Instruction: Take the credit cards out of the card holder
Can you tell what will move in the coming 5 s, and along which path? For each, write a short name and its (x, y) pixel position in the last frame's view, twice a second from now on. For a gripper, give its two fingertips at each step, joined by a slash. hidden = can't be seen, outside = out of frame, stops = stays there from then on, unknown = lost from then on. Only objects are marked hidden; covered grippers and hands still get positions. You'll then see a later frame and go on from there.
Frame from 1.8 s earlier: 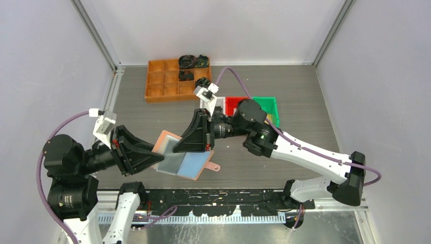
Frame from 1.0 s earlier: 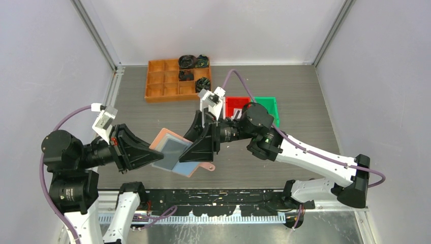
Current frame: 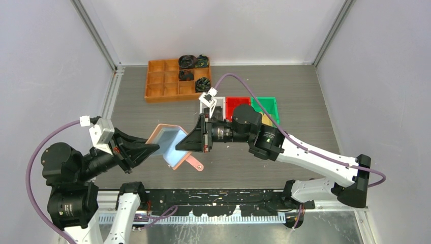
first black credit card: hidden (169, 140) (167, 140) (160, 139) (161, 145) (162, 146) (163, 148) (164, 150) (165, 153) (165, 153) (164, 142)
second black credit card: hidden hidden hidden (172, 148) (175, 154) (178, 152) (180, 154) (181, 158) (183, 161) (183, 159) (182, 146)
left gripper: (160, 146)/(158, 149) (160, 146)/(158, 149) (158, 144)/(156, 147) (154, 141)/(152, 144) (161, 147)/(159, 150) (162, 149)/(159, 151) (163, 150)/(161, 153) (165, 153)/(163, 155) (167, 159)/(164, 161) (169, 160)/(166, 162) (169, 149)/(166, 151)
right gripper: (175, 148)/(177, 146) (175, 145)/(176, 142) (175, 144)/(176, 141) (177, 149)/(178, 144) (183, 153)/(183, 145) (197, 147)/(200, 132) (189, 152)/(191, 133) (174, 159)/(175, 139) (168, 155)/(170, 147) (166, 155)/(168, 151) (185, 140)/(186, 132)

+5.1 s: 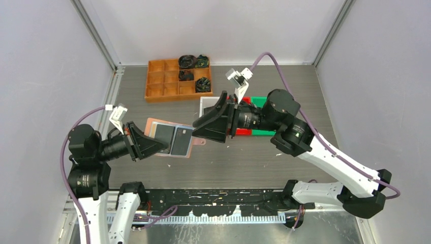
right gripper: (192, 134)/(193, 125) (177, 140)/(179, 135) (170, 142)/(172, 139) (167, 140)/(169, 137) (168, 140)/(170, 137) (170, 141)/(172, 138) (173, 140)/(175, 138) (174, 140)/(176, 137) (174, 139)/(176, 136) (178, 141)/(180, 138) (179, 142)/(181, 140)

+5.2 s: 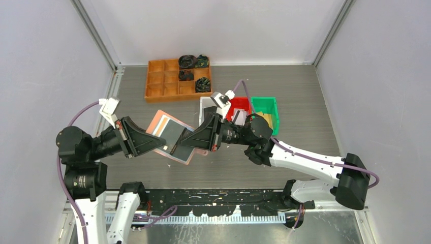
first black credit card: (170, 136) (169, 135) (168, 134) (167, 135) (165, 137) (163, 139) (163, 139) (164, 139) (167, 137) (185, 129) (203, 122)
second black credit card: (186, 146) (185, 144) (185, 142) (184, 142) (182, 143) (180, 144) (180, 143) (180, 142) (180, 140) stops
right gripper: (180, 143)/(182, 140) (178, 140)/(180, 138) (176, 138)/(178, 135) (174, 137)/(176, 135) (173, 139)/(175, 137) (171, 142)/(174, 139) (171, 142)/(173, 139) (172, 142)/(174, 139) (175, 141)/(176, 137) (190, 133)/(190, 129) (206, 124)/(204, 122)

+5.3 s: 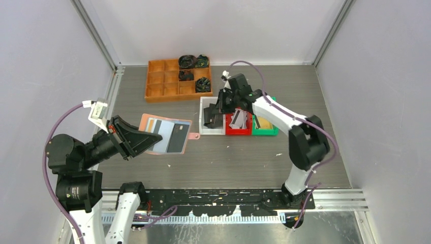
pink card holder: (165, 134) (165, 134) (165, 134) (160, 127) (159, 122) (162, 125) (168, 141) (177, 169) (170, 170) (166, 164) (168, 147)
second black credit card: (178, 138) (178, 138) (178, 138) (176, 128) (175, 123) (177, 125) (179, 138) (181, 163) (174, 162) (169, 155) (167, 136)
left gripper: (162, 137)/(160, 140) (162, 137)/(160, 140) (162, 137)/(160, 140) (159, 130)/(157, 132) (158, 124)/(156, 127) (160, 128)/(154, 129) (163, 141)/(154, 133) (166, 156)/(159, 136) (167, 163)/(164, 151) (168, 157)/(166, 155) (167, 140)/(163, 139)
right gripper: (214, 119)/(212, 117) (213, 116)/(210, 114) (208, 106)/(201, 105) (209, 104)/(207, 101) (183, 133)/(187, 125) (180, 130)/(182, 127) (183, 142)/(185, 139) (185, 163)/(187, 161) (177, 165)/(179, 162) (172, 162)/(175, 157) (180, 143)/(183, 135)

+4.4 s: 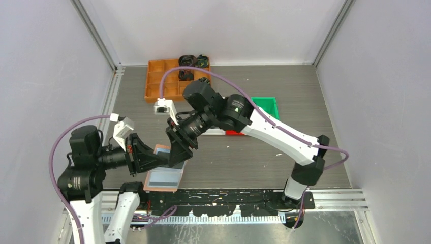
pink card holder: (166, 168) (168, 148) (168, 146) (178, 157) (176, 151) (174, 144) (172, 138) (170, 132) stops
second black credit card: (169, 160) (168, 136) (166, 135) (171, 149) (169, 145) (167, 139) (164, 134) (162, 128) stops
left gripper: (169, 161)/(167, 159) (166, 139)/(164, 140) (168, 146)/(158, 136) (168, 153)/(161, 142) (169, 148)/(164, 143) (169, 140)/(166, 142) (167, 135)/(164, 137) (165, 130)/(163, 132) stops
right gripper: (170, 166)/(172, 163) (180, 144)/(184, 135) (176, 136)/(178, 134) (178, 147)/(180, 144) (181, 133)/(182, 130) (186, 117)/(187, 115) (178, 122)/(180, 120) (169, 129)/(171, 126) (162, 129)/(164, 126) (163, 130)/(165, 127) (164, 132)/(166, 130)

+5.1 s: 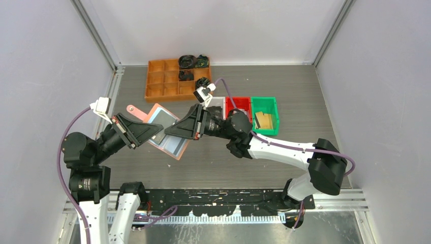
pink card holder: (168, 131) (168, 132) (167, 132) (164, 129) (164, 130) (161, 127) (159, 125) stops

